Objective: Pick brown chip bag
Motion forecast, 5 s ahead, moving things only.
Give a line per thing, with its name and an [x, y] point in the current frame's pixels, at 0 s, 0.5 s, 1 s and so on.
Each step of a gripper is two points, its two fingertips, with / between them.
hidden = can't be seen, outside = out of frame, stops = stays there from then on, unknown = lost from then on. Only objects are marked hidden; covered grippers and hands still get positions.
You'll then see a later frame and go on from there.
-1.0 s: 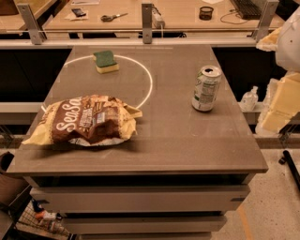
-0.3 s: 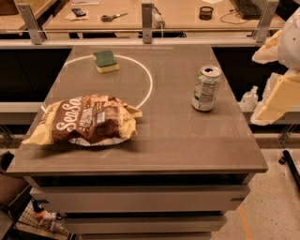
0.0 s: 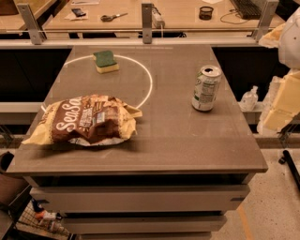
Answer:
robot gripper with yellow fingers: [264, 133]/[259, 43] [261, 130]/[257, 41] [243, 122]/[241, 33] [206, 121]/[209, 29] [157, 123]/[170, 34] [118, 123]/[134, 42] [94, 120]/[114, 49] [93, 123]/[112, 59] [90, 126]/[109, 63] [86, 141]/[102, 84] [85, 145]/[98, 101]

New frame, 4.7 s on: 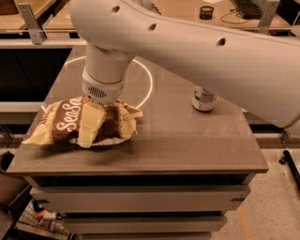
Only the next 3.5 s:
brown chip bag: [85, 121] [82, 123] [81, 124] [80, 123] [80, 121] [80, 108] [82, 91] [84, 79]
robot gripper with yellow fingers: [84, 146]/[101, 90] [85, 144]/[97, 106] [85, 142]/[94, 116] [85, 139]/[92, 120] [87, 133]/[92, 118] [85, 118]/[91, 104] [89, 104]/[95, 89] [94, 94]/[100, 79]

